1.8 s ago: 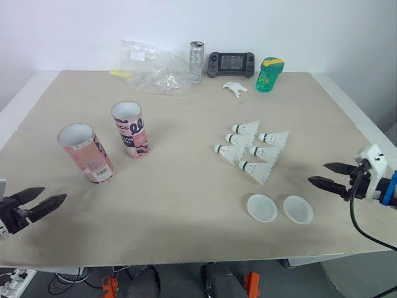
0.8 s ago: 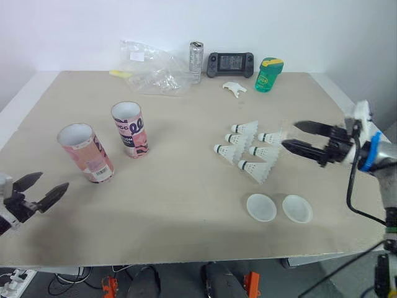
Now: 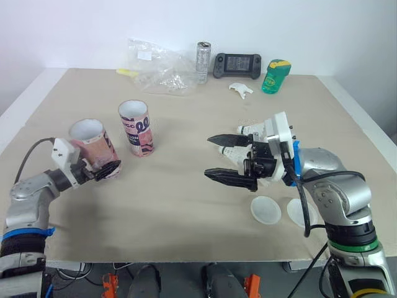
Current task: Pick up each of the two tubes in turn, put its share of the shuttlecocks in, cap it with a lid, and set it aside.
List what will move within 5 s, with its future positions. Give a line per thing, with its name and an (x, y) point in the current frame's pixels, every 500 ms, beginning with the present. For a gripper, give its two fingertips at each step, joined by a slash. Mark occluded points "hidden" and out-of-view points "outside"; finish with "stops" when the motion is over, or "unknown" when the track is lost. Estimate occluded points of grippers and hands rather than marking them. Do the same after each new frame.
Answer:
pink shuttlecock tube with barcode: (96, 150) (100, 147) (116, 160) (132, 173) (142, 181) (143, 181) (145, 181) (148, 177) stops
white shuttlecock: (261, 173) (261, 173) (261, 172) (261, 172) (263, 167) (265, 158) (242, 153) (175, 163) (159, 168) stops
left gripper: (98, 153)/(121, 161) (103, 151)/(123, 159) (116, 163)/(129, 175) (129, 176)/(135, 190) (137, 184)/(139, 200) (138, 185)/(140, 201) (139, 185)/(142, 202) (142, 181)/(145, 198) stops
right gripper: (207, 139)/(204, 173) (208, 140)/(203, 173) (232, 152)/(223, 178) (256, 165)/(243, 184) (270, 169)/(257, 182) (271, 163)/(263, 171) (248, 160)/(243, 165) (181, 164)/(183, 180) (211, 160)/(210, 185) (241, 156)/(231, 178) (240, 156)/(227, 168)

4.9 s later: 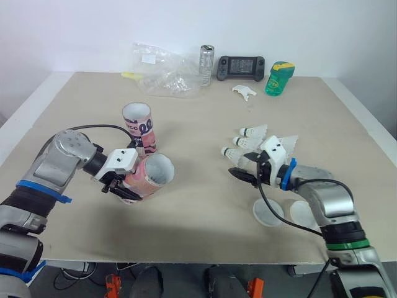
white shuttlecock: (237, 155) (224, 154) (190, 151) (169, 163) (159, 169) (160, 169) stops
white shuttlecock: (273, 157) (273, 157) hidden hidden (273, 157) (274, 158) (276, 158) (276, 158) (276, 160) (267, 160) (214, 151)
right gripper: (243, 155)/(228, 169) (227, 157)/(221, 162) (198, 154)/(194, 161) (186, 157)/(185, 172) (195, 147)/(199, 179) (238, 150)/(235, 176) (282, 154)/(270, 173) (293, 158)/(275, 170) (284, 162)/(270, 170) (271, 165)/(266, 169) (222, 157)/(217, 163)

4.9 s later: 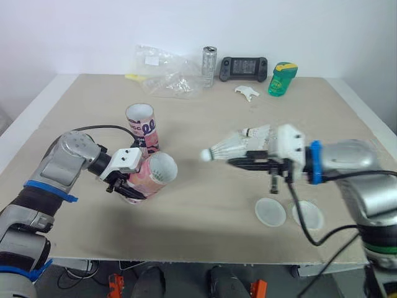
pink shuttlecock tube with barcode: (151, 177) (152, 176) (150, 177) (150, 177) (150, 176) (150, 176) (183, 175) (201, 176) stops
white shuttlecock: (225, 150) (173, 159) (164, 165) (160, 167) (159, 166) (158, 165) (186, 163) (202, 163) (202, 162) (202, 162) hidden
round white plastic lid: (271, 213) (273, 214) (272, 213) (271, 214) (271, 215) (271, 216) (268, 215) (264, 215) (257, 214) (235, 175) (211, 153)
left gripper: (145, 181)/(147, 199) (146, 181)/(148, 198) (144, 181)/(147, 198) (145, 181)/(147, 199) (146, 181)/(148, 198) (147, 181)/(149, 198) (184, 177)/(189, 197) (204, 175)/(210, 196) stops
right gripper: (232, 156)/(226, 161) (182, 158)/(181, 170) (170, 158)/(170, 166) (167, 155)/(168, 161) (170, 149)/(171, 154) (174, 144)/(175, 148) (226, 168)/(232, 184) (248, 188)/(255, 205) (246, 197)/(249, 205) (227, 158)/(228, 162) (202, 136)/(203, 140)

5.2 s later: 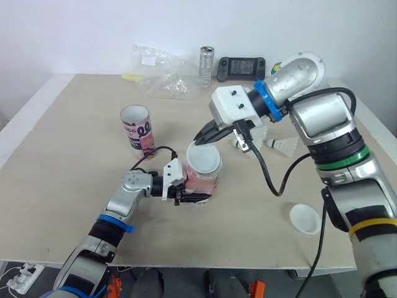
round white plastic lid: (203, 156) (202, 157) (205, 159) (209, 162) (208, 161) (205, 158) (207, 160) (208, 162) stops
right gripper: (194, 140)/(195, 144) (191, 139)/(193, 143) (195, 142)/(197, 147) (199, 149)/(201, 153) (197, 150)/(199, 154) (194, 144)/(196, 148) (196, 145)/(198, 150) (198, 148)/(200, 152) (199, 148)/(201, 152) stops

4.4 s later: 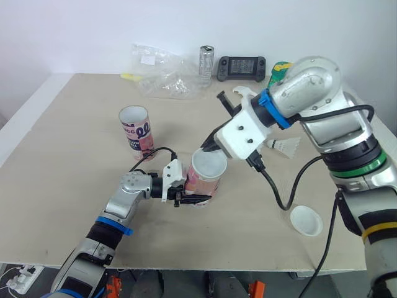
pink shuttlecock tube with barcode: (204, 176) (204, 176) (204, 176) (202, 175) (202, 175) (201, 175) (200, 176) (190, 177) stops
round white plastic lid: (209, 163) (209, 163) (208, 163) (206, 161) (205, 161) (204, 162) (203, 163) (192, 161) (189, 161) stops
left gripper: (206, 176)/(212, 197) (206, 176)/(212, 197) (205, 176)/(212, 197) (203, 176)/(210, 197) (203, 176)/(210, 197) (203, 176)/(209, 197) (202, 176)/(208, 197) (194, 176)/(201, 196) stops
right gripper: (201, 147)/(203, 151) (201, 148)/(204, 152) (199, 145)/(205, 154) (191, 130)/(207, 156) (200, 138)/(202, 143) (195, 162)/(197, 166) (198, 165)/(201, 168) (187, 163)/(190, 166) (180, 157)/(183, 160) (178, 156)/(181, 159) (181, 159)/(184, 162)

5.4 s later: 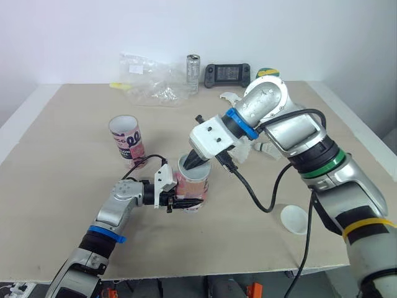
pink shuttlecock tube with barcode: (192, 182) (196, 180) (200, 179) (201, 174) (203, 172) (203, 171) (202, 171) (203, 171) (292, 104) (370, 139) (370, 143)
round white plastic lid: (194, 167) (198, 166) (201, 165) (203, 160) (206, 157) (207, 155) (205, 155) (205, 153) (312, 78) (386, 117) (392, 123)
left gripper: (197, 181)/(203, 201) (199, 179)/(206, 200) (202, 178)/(209, 199) (196, 174)/(202, 204) (168, 175)/(176, 205) (156, 170)/(168, 201) (159, 166)/(171, 198) (165, 165)/(177, 197) (177, 135)/(190, 164) (199, 131)/(213, 158) (192, 140)/(205, 166)
right gripper: (183, 166)/(186, 169) (193, 152)/(203, 172) (203, 138)/(219, 174) (231, 150)/(236, 183) (223, 166)/(220, 196) (205, 173)/(200, 200) (200, 173)/(193, 197) (199, 173)/(192, 193) (273, 115)/(261, 128) (352, 140)/(342, 151) (351, 148)/(338, 164)

